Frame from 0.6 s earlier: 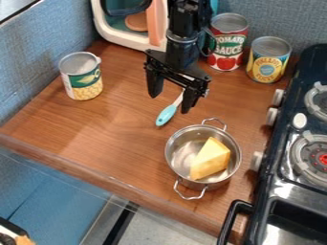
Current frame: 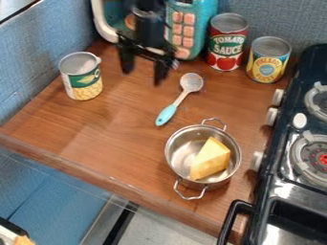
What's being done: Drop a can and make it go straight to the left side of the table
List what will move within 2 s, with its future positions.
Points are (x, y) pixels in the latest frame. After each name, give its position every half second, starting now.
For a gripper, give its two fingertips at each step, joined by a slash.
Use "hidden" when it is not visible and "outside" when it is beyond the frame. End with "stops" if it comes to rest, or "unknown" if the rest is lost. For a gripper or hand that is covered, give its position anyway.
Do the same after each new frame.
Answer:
corn can: (81, 76) (81, 75) (82, 69) (71, 73) (59, 77)
black robot gripper: (127, 73)/(157, 85) (100, 57)/(127, 66) (78, 58)/(105, 64) (83, 56)/(113, 63) (89, 54)/(121, 62)

